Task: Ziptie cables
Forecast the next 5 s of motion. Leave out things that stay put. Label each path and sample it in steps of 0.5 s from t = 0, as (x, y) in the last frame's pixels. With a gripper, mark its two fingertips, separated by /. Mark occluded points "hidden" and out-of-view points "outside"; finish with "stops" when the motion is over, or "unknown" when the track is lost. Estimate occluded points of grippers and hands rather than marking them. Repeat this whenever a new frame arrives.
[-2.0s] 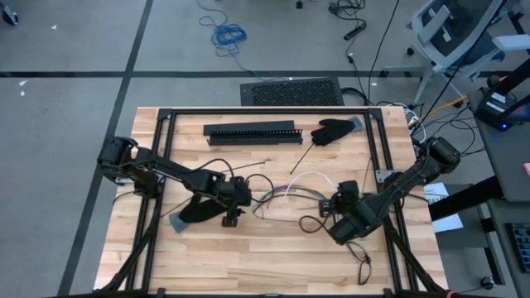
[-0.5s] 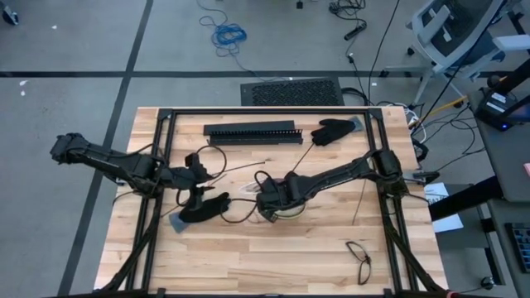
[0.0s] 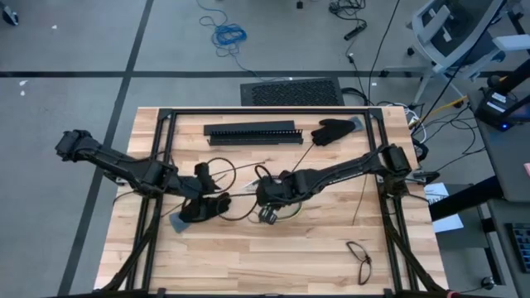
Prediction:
robot's left gripper: (220, 190)/(220, 199) (219, 193)/(219, 203) (219, 193)/(218, 202) (219, 193)/(218, 202) (219, 194)/(218, 203) (218, 200)/(216, 210) (228, 208)/(228, 216) (239, 211)/(240, 218) (245, 210)/(246, 217) (251, 217)/(252, 223) (249, 219)/(250, 225)
robot's right gripper: (269, 199)/(269, 199) (260, 200)/(260, 200) (259, 202)/(261, 199) (257, 205)/(262, 197) (246, 201)/(252, 191) (232, 177)/(238, 167) (275, 142)/(282, 129) (304, 133)/(316, 122) (318, 138)/(330, 126) stops

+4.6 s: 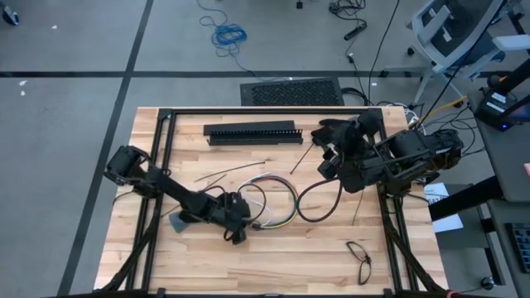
robot's left gripper: (250, 218)/(251, 224) (249, 220)/(250, 224) (249, 223)/(249, 223) (246, 219)/(246, 219) (245, 217)/(245, 217) (236, 220)/(236, 220) (239, 224)/(239, 224) stops
robot's right gripper: (318, 139)/(329, 127) (318, 139)/(329, 126) (318, 139)/(330, 126) (319, 136)/(330, 124) (319, 135)/(331, 122) (319, 135)/(331, 122) (320, 132)/(332, 120) (320, 134)/(332, 123) (318, 189)/(323, 184) (331, 226)/(331, 226) (336, 227)/(336, 227)

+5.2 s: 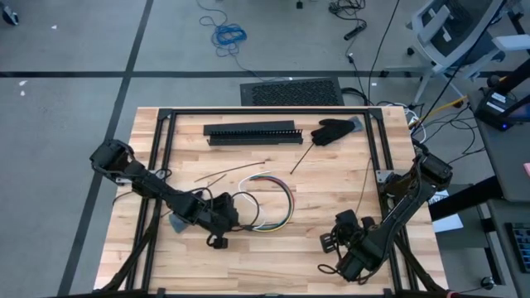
robot's left gripper: (239, 226)/(239, 226) (241, 227)/(241, 227) (240, 233)/(240, 233) (235, 233)/(235, 233) (224, 229)/(224, 229) (221, 224)/(221, 224) (221, 221)/(221, 221) (232, 215)/(232, 215) (242, 216)/(242, 216) (246, 211)/(246, 211) (247, 219)/(247, 219)
robot's right gripper: (336, 227)/(336, 227) (333, 228)/(333, 228) (320, 233)/(320, 233) (284, 239)/(284, 239) (258, 239)/(258, 239) (251, 240)/(251, 240) (254, 229)/(254, 229) (253, 228)/(253, 228) (253, 226)/(253, 226) stops

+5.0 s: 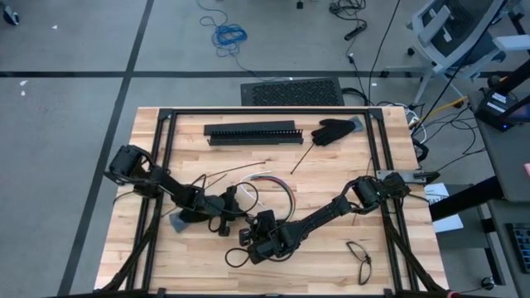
robot's left gripper: (247, 219)/(247, 219) (246, 219)/(246, 219) (241, 218)/(241, 218) (242, 217)/(242, 217) (238, 212)/(238, 212) (238, 212)/(238, 212) (238, 212)/(238, 212) (238, 212)/(238, 212) (238, 212)/(238, 212) (241, 210)/(241, 210) (249, 201)/(249, 201)
robot's right gripper: (251, 223)/(251, 223) (253, 223)/(253, 223) (256, 216)/(256, 216) (255, 226)/(255, 226) (256, 227)/(263, 219) (259, 228)/(265, 213) (259, 228)/(265, 215) (263, 226)/(264, 223) (257, 229)/(258, 228) (254, 226)/(254, 225) (253, 225)/(254, 225)

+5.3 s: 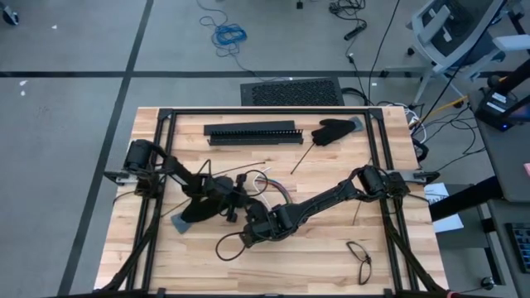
multicolored cable bundle: (271, 200) (272, 200) (273, 200) (274, 199) (275, 199) (276, 198) (277, 196) stops
black zip tie: (253, 209) (254, 207) (255, 205) (256, 204) (255, 205) (255, 208) (254, 211) (254, 213) (254, 214) (258, 215) (262, 216)
robot's left gripper: (255, 205)/(255, 205) (253, 206)/(253, 206) (254, 208)/(254, 208) (256, 205)/(256, 205) (253, 205)/(253, 205) (252, 210)/(252, 210) (250, 216)/(250, 216) (250, 221)/(250, 221) (249, 221)/(249, 221) (245, 215)/(245, 215) (245, 205)/(245, 205)
robot's right gripper: (254, 225)/(255, 225) (259, 223)/(260, 223) (260, 220)/(260, 220) (259, 221)/(260, 221) (259, 220)/(260, 220) (260, 217)/(261, 217) (262, 213)/(263, 213) (258, 209)/(259, 209) (255, 212)/(263, 210) (264, 214)/(265, 213) (255, 210)/(263, 205)

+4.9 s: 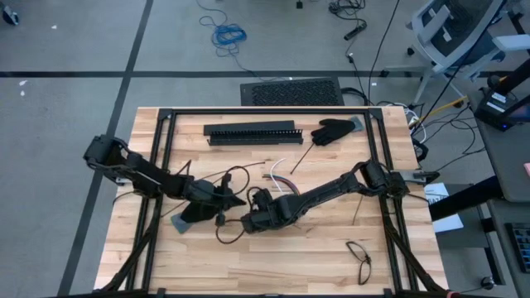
multicolored cable bundle: (280, 196) (280, 196) (280, 196) (280, 196) (284, 199) (288, 202) (290, 204) (290, 204) stops
black zip tie: (262, 216) (262, 216) (262, 216) (262, 216) (265, 214) (267, 212) (268, 211) (269, 210) stops
robot's left gripper: (246, 205)/(246, 205) (244, 205)/(244, 205) (244, 203)/(244, 203) (244, 201)/(244, 201) (244, 201)/(244, 201) (249, 197)/(249, 197) (261, 211)/(261, 211) (261, 209)/(261, 209) (261, 211)/(261, 211) stops
robot's right gripper: (255, 212)/(262, 209) (265, 220)/(275, 209) (258, 227)/(268, 218) (268, 226)/(272, 222) (271, 225)/(271, 224) (271, 229)/(272, 229) (271, 225)/(272, 224) (273, 222)/(274, 222) (276, 221)/(276, 220) (276, 220)/(276, 220) (275, 212)/(275, 211)

